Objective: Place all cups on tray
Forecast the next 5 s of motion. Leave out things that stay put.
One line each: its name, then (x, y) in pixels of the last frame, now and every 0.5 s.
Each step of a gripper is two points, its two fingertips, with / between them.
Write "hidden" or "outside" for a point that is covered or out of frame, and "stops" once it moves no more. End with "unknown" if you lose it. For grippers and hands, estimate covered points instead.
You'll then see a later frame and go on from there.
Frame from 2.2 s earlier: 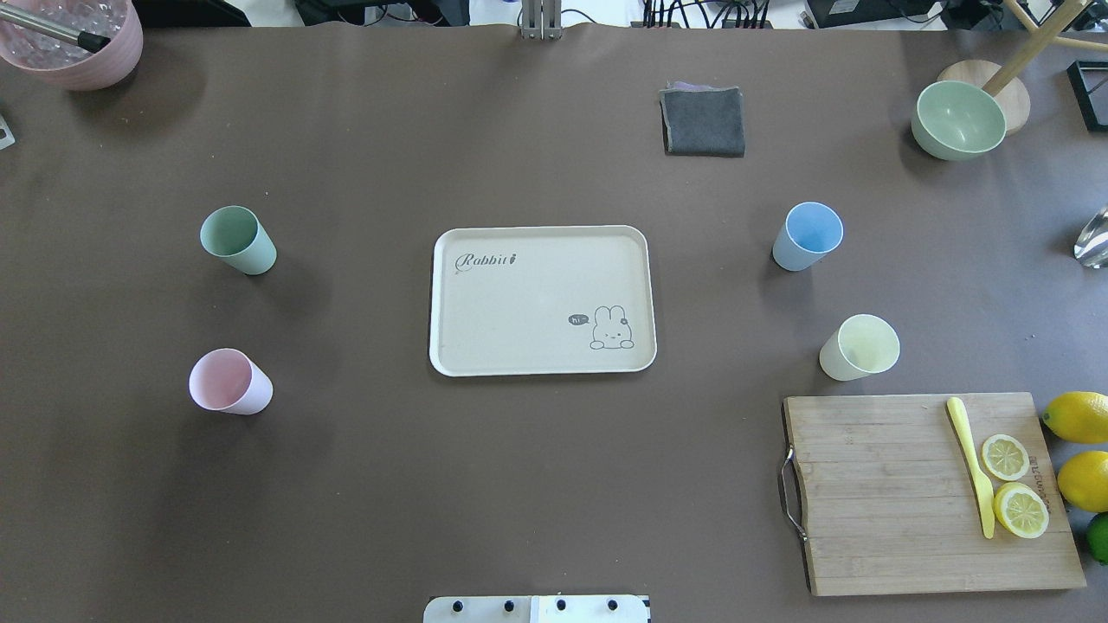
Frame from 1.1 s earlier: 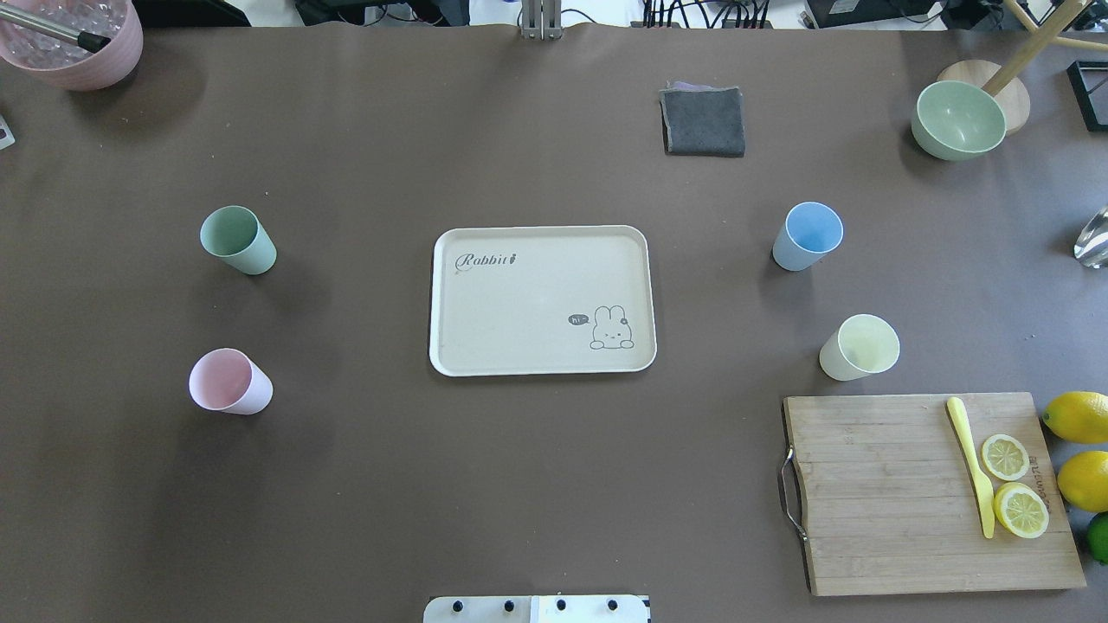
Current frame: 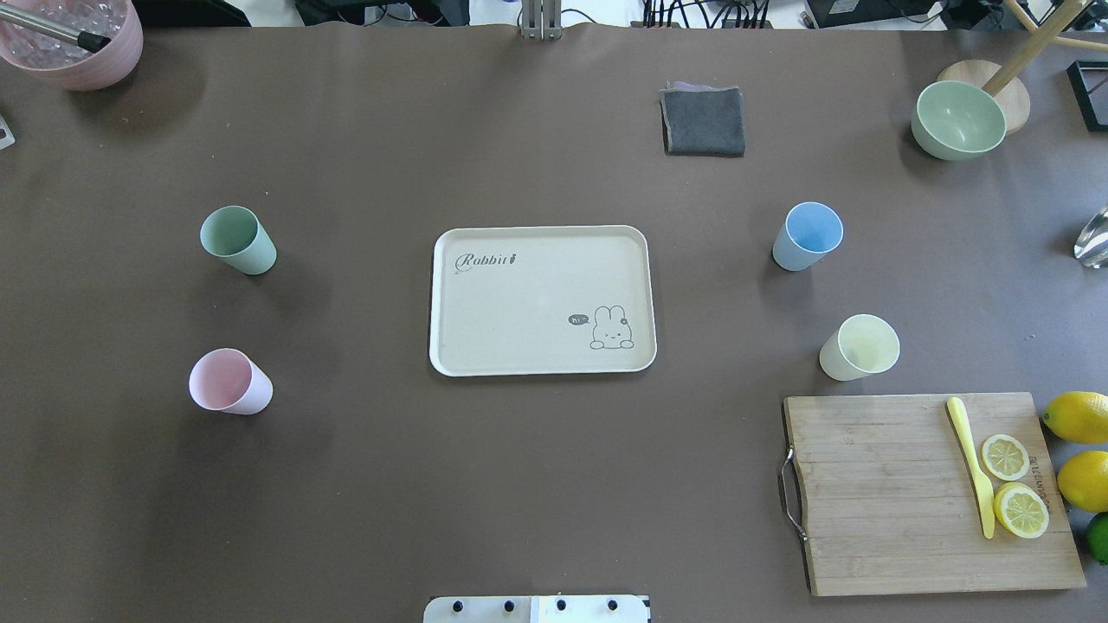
robot's right gripper: outside outside outside outside outside outside outside (1054, 215)/outside (931, 257)/(998, 264) (871, 314)/(936, 319) (857, 336)/(920, 341)

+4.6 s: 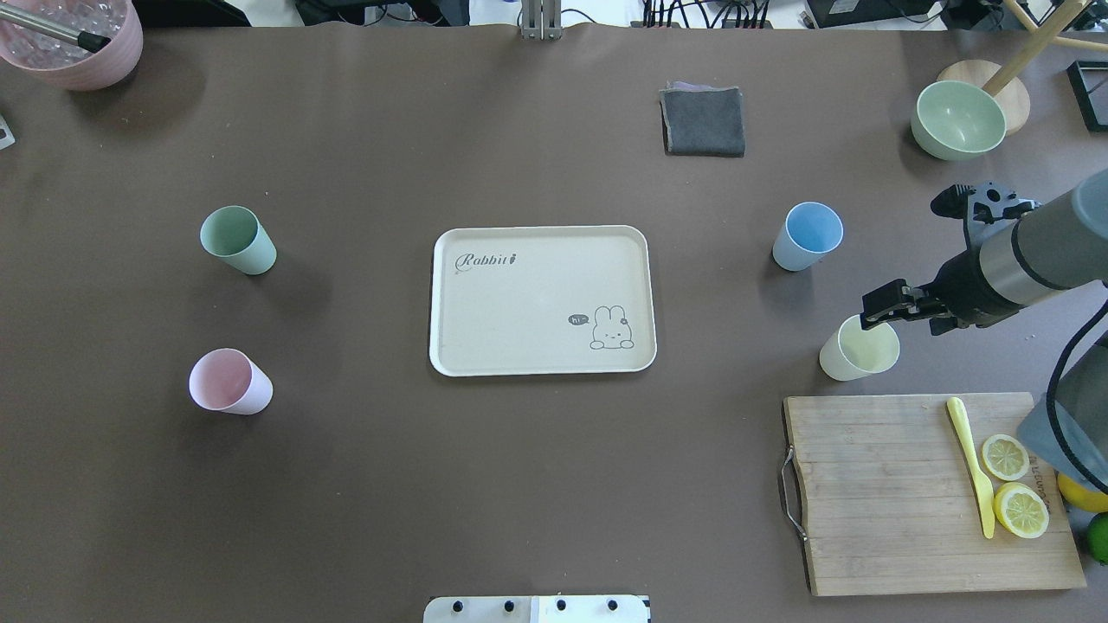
pale yellow cup: (859, 348) (859, 348) (858, 347) (844, 338) (761, 298) (674, 289) (626, 304) (614, 303) stops
robot's left gripper: outside outside outside outside outside/(18, 193) (66, 254)/(133, 246) (108, 284)/(174, 277) (124, 302)/(191, 298) (147, 332)/(212, 333) (137, 352)/(204, 354) (136, 371)/(202, 376)
robot's right gripper: (865, 321)/(930, 326) (858, 338)/(919, 342) (870, 344)/(899, 345) (867, 338)/(869, 338) (798, 287)/(800, 287) (699, 292)/(701, 293) (652, 310)/(654, 310) (637, 304)/(639, 304) (634, 301)/(636, 302) (621, 299)/(635, 301) (598, 285)/(661, 298)

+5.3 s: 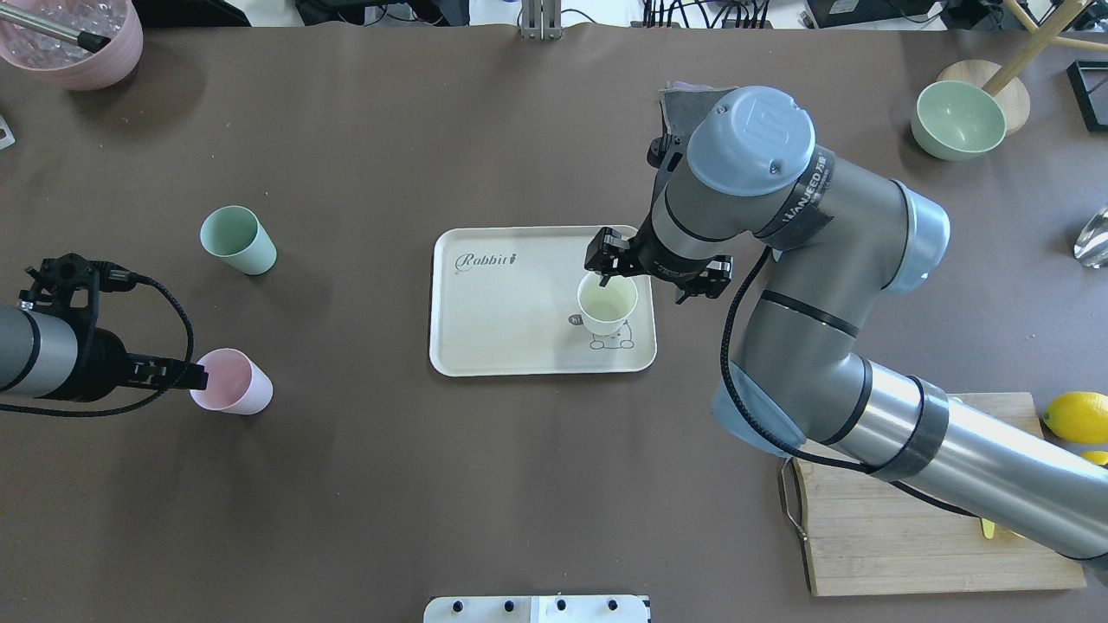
pink cup: (230, 382) (232, 382) (237, 382) (251, 363) (324, 313) (400, 314) (445, 315) (452, 323) (462, 337) (469, 338) (472, 336)
blue cup: (807, 235) (807, 235) (807, 235) (807, 235) (807, 235) (807, 235) (807, 235) (807, 235) (807, 235) (802, 230) (789, 215)
robot's left gripper: (142, 374)/(205, 380) (181, 377)/(234, 383) (212, 382)/(226, 384) (220, 365)/(222, 365) (305, 312)/(307, 311) (408, 316)/(410, 316) (420, 317)/(423, 317) (426, 326)/(429, 325) (437, 344)/(439, 344) (449, 340)/(452, 340) (452, 336)/(458, 336)
robot's right gripper: (605, 280)/(673, 295) (639, 263)/(708, 282) (700, 227)/(772, 244) (783, 194)/(857, 201) (831, 196)/(902, 193) (828, 198)/(891, 193) (807, 220)/(869, 217) (803, 242)/(864, 238) (802, 244)/(863, 240) (805, 244)/(855, 242) (815, 240)/(819, 240)

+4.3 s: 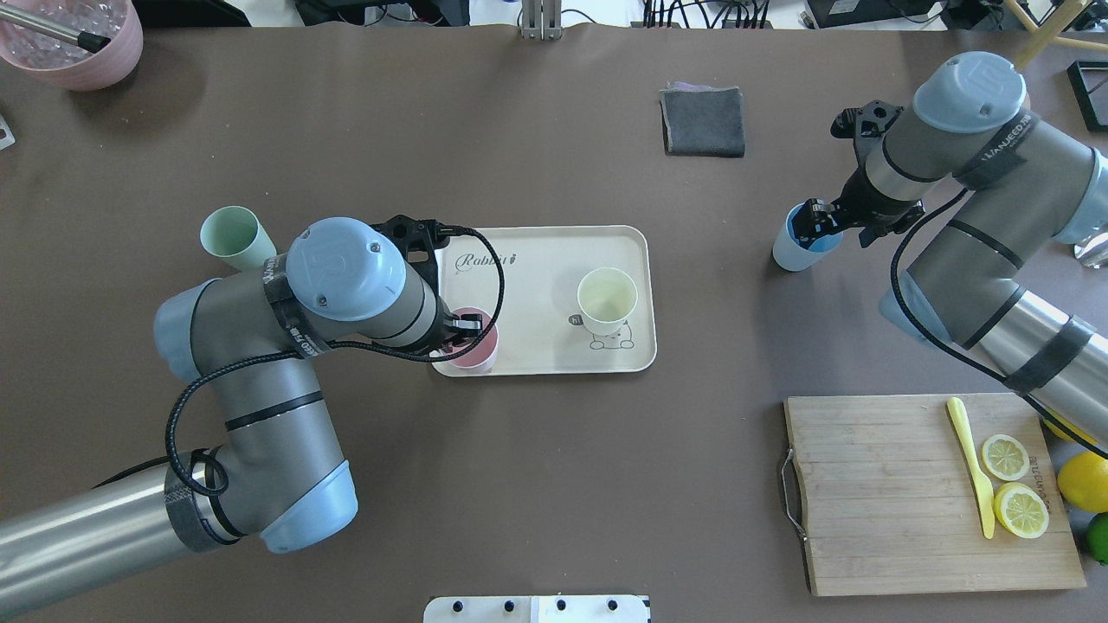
blue cup: (807, 235) (794, 221) (780, 206) (743, 195) (681, 187) (629, 218) (601, 242) stops
robot's left gripper: (445, 343)/(447, 343) (453, 338)/(455, 338) (434, 324)/(470, 321) (375, 271)/(442, 266) (284, 231)/(351, 234) (212, 202)/(278, 209) (177, 185)/(242, 196) (152, 188)/(215, 201) (153, 197)/(213, 210) (175, 213)/(233, 222) (214, 233)/(239, 237)
robot's right gripper: (803, 244)/(860, 241) (811, 244)/(835, 242) (803, 224)/(805, 224) (774, 191)/(776, 191) (691, 193)/(694, 193) (637, 228)/(639, 228) (611, 250)/(628, 252) (579, 229)/(635, 238) (587, 189)/(650, 204) (608, 163)/(674, 180) (664, 147)/(733, 164)

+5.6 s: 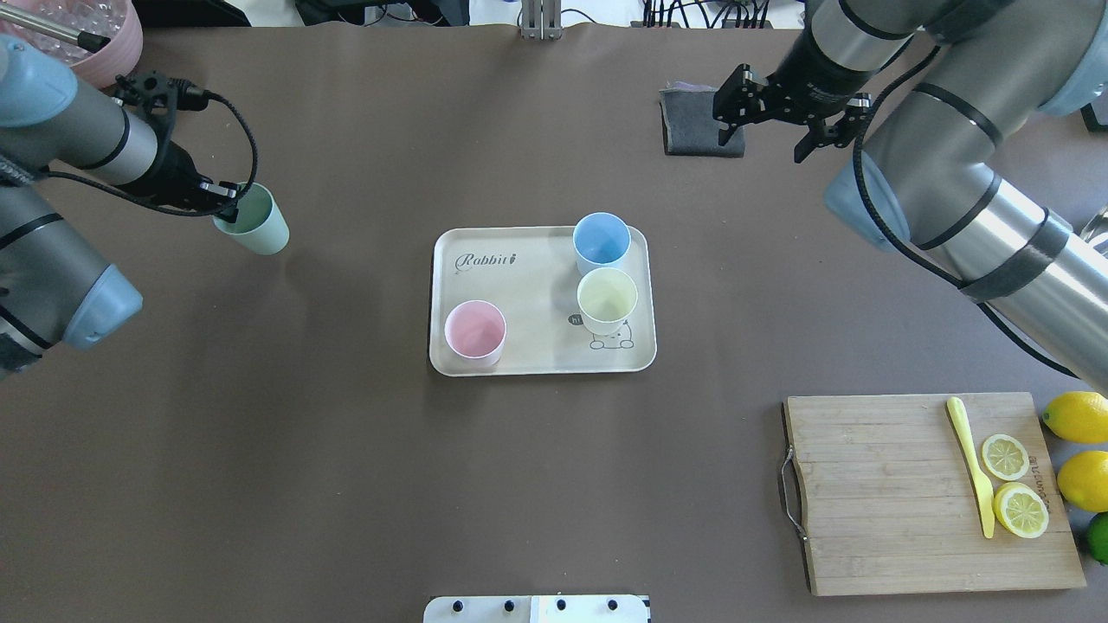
green cup: (251, 218) (376, 212) (471, 248) (480, 254) stops
robot's left gripper: (243, 205)/(245, 205) (347, 203)/(349, 203) (447, 248)/(449, 248) (456, 255)/(458, 254) (444, 243)/(474, 242) (307, 179)/(377, 183) (84, 117)/(160, 119) outside outside outside outside
robot's right gripper: (741, 142)/(810, 156) (843, 156)/(913, 161) (907, 166)/(977, 166) (929, 167)/(999, 166) (954, 173)/(1023, 172) (1031, 198)/(1100, 196) outside outside outside outside outside

